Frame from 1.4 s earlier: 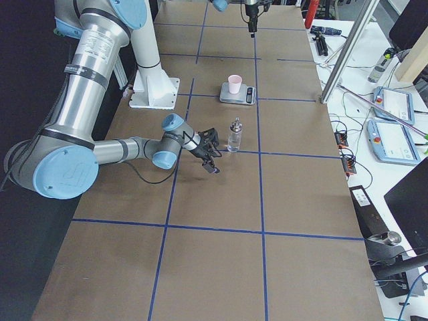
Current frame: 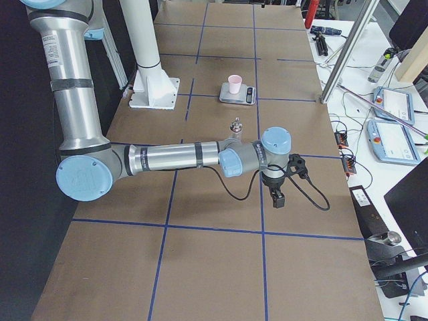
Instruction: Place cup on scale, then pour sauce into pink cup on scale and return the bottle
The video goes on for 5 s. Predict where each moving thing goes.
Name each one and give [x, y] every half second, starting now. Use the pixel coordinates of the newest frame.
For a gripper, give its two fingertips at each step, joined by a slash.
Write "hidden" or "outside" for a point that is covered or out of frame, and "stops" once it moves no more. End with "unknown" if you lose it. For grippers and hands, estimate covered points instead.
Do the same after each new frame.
robot's left gripper: [266, 4]/[263, 9] [254, 3]/[252, 8] outside outside outside stops
robot's right gripper: [267, 185]/[275, 205] [266, 181]/[274, 203] [265, 179]/[275, 201] [264, 184]/[274, 204] [263, 184]/[273, 205] [256, 192]/[264, 214] [252, 196]/[260, 218] [252, 196]/[260, 218] [252, 196]/[259, 218] [252, 195]/[258, 217] [256, 196]/[261, 218]

